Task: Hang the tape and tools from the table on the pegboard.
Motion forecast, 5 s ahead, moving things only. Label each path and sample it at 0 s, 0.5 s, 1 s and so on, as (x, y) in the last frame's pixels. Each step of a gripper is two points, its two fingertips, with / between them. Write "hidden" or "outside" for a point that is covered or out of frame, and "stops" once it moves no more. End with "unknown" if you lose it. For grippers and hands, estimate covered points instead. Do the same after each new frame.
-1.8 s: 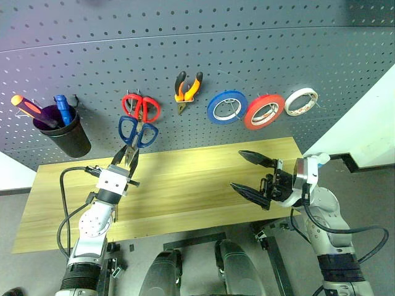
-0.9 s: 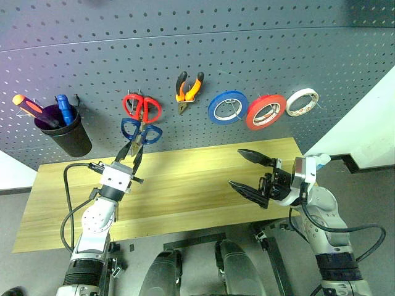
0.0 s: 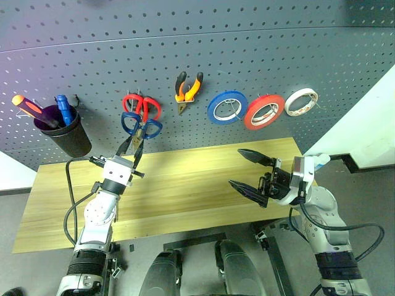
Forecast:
blue-handled scissors: (139, 133) (142, 125) (142, 122) (141, 122) (143, 124) (139, 121) (135, 113) (135, 112) (135, 114) (138, 116) (141, 123)
red-handled screwdriver: (117, 188) hidden hidden hidden (117, 188) (115, 186) (112, 181) (111, 179) (111, 181) (115, 176) (111, 161)
left gripper: (132, 136)/(144, 139) (134, 129)/(146, 134) (133, 130)/(157, 139) (126, 144)/(153, 153) (108, 167)/(134, 170) (96, 173)/(123, 175) (96, 179)/(121, 181) (106, 179)/(114, 179) (106, 181)/(114, 181) (110, 178)/(120, 178) (105, 160)/(117, 162)
right gripper: (228, 180)/(237, 149) (228, 180)/(238, 149) (228, 179)/(238, 149) (227, 181)/(236, 151) (222, 192)/(226, 158) (223, 200)/(225, 165) (230, 204)/(233, 169) (232, 202)/(236, 168) (230, 197)/(235, 164) (229, 191)/(234, 158) (226, 186)/(230, 153)

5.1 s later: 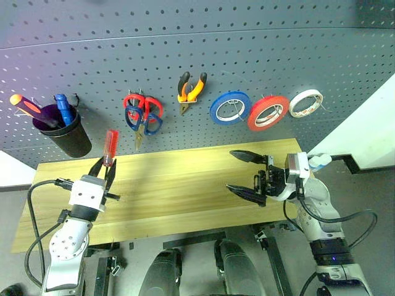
blue-handled scissors: (142, 125) (149, 128) (148, 131) (146, 133) (146, 133) (146, 132) (147, 132) (147, 132) (149, 134) (151, 135) (147, 132)
red-handled screwdriver: (109, 157) (82, 110) (60, 78) (52, 66) (62, 95) (66, 109) (74, 115) (82, 121) (85, 123) (91, 125) (84, 120)
left gripper: (104, 156)/(116, 158) (75, 113)/(90, 115) (53, 79)/(70, 83) (45, 66)/(62, 70) (56, 96)/(72, 100) (72, 109)/(91, 115) (99, 111)/(124, 123) (126, 113)/(157, 132) (124, 152)/(152, 164) (115, 187)/(142, 192) (104, 214)/(131, 216)
right gripper: (225, 186)/(229, 152) (228, 161)/(236, 134) (222, 166)/(229, 135) (219, 165)/(225, 133) (224, 164)/(230, 134) (227, 160)/(235, 133) (229, 153)/(241, 130) (232, 146)/(246, 126) (240, 161)/(259, 147) (249, 182)/(272, 174) (256, 199)/(281, 192)

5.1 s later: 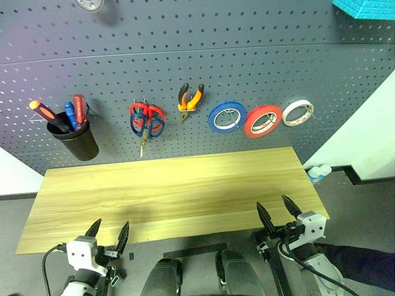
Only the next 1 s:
left gripper: (101, 218)/(128, 221) (108, 210)/(136, 213) (114, 203)/(140, 208)
right gripper: (257, 202)/(282, 194) (255, 197)/(280, 190) (252, 186)/(278, 178)

